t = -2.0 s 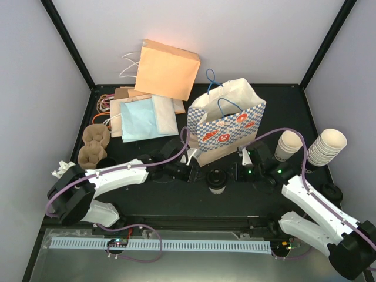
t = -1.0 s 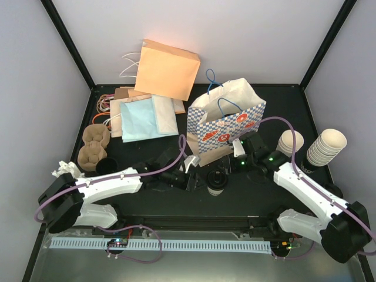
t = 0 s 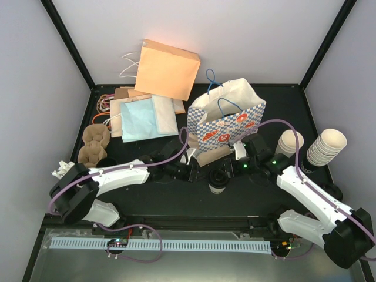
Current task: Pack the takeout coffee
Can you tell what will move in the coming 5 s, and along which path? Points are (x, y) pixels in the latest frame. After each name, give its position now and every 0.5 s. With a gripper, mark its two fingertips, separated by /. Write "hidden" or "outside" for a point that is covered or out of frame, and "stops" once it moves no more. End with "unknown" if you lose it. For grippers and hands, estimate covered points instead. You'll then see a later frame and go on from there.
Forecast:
left gripper: (204, 178)/(207, 173) (209, 174)/(212, 169) (210, 169)/(213, 164) (205, 173)/(207, 169) (201, 187)/(204, 181) (203, 190)/(206, 185) (205, 191)/(208, 185) (206, 192)/(209, 187) (208, 193)/(211, 189) (210, 192)/(212, 189) (210, 189)/(212, 185)
right gripper: (220, 168)/(222, 174) (223, 172)/(224, 178) (225, 176)/(225, 181) (224, 175)/(225, 181) (228, 169)/(228, 175) (229, 171)/(229, 177) (228, 174)/(228, 180) (227, 174)/(227, 179) (226, 174)/(226, 179) (228, 173)/(228, 178) (232, 170)/(232, 175)

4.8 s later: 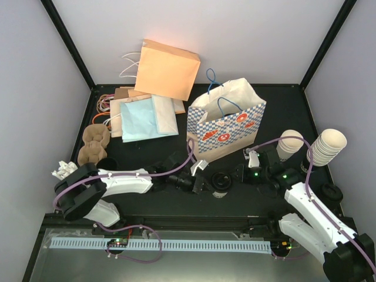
lidded coffee cup: (221, 184) (219, 183) (219, 183) (219, 183) (219, 183) (219, 183) (219, 183) (218, 182) (217, 179) (211, 173) (205, 171)
left gripper: (211, 190)/(214, 187) (206, 187)/(209, 183) (201, 181)/(203, 176) (197, 175)/(199, 170) (197, 175)/(199, 170) (197, 175)/(199, 170) (196, 177)/(199, 171) (197, 183)/(197, 175) (203, 185)/(196, 177) stops
right gripper: (230, 172)/(230, 177) (235, 166)/(236, 172) (221, 169)/(228, 177) (210, 174)/(224, 185) (209, 177)/(225, 186) (209, 178)/(225, 186) (209, 178)/(225, 186) (209, 178)/(225, 185) (208, 175)/(224, 182) (202, 170)/(219, 176) (197, 168)/(213, 174)

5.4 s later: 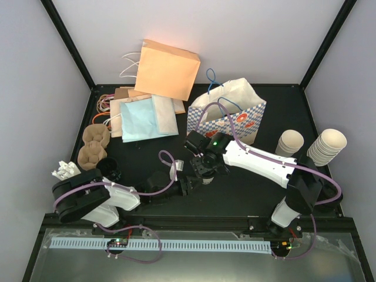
left gripper: (203, 182)/(197, 176) (203, 180)/(198, 174) (204, 179)/(198, 173) (199, 176)/(194, 170) (187, 172)/(184, 167) (182, 171)/(180, 166) (187, 175)/(186, 170) (190, 177)/(189, 172) stops

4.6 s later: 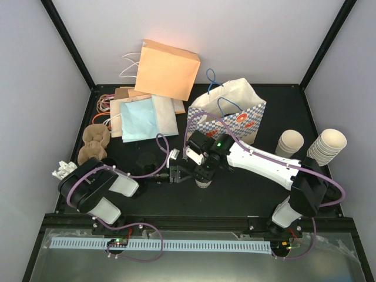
left gripper: (192, 177)/(192, 172) (191, 176)/(190, 171) (189, 174)/(189, 169) (186, 172)/(185, 166) (189, 173)/(189, 168) (185, 170)/(185, 165) (191, 170)/(191, 165) (193, 170)/(193, 165) (191, 170)/(191, 166) (193, 171)/(193, 166) (194, 171)/(194, 167)

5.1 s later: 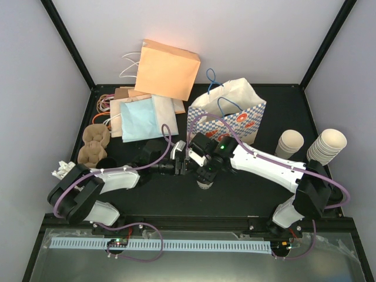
left gripper: (194, 172)/(194, 167) (196, 173)/(197, 168) (198, 172)/(199, 167) (199, 172)/(202, 164) (200, 178)/(212, 168) (201, 179)/(213, 170) stops
right gripper: (197, 173)/(213, 179) (198, 173)/(213, 179) (197, 172)/(212, 179) (214, 162)/(219, 170) (224, 163)/(225, 171) (226, 167)/(225, 174) (224, 168)/(223, 175) (223, 169)/(222, 175) stops

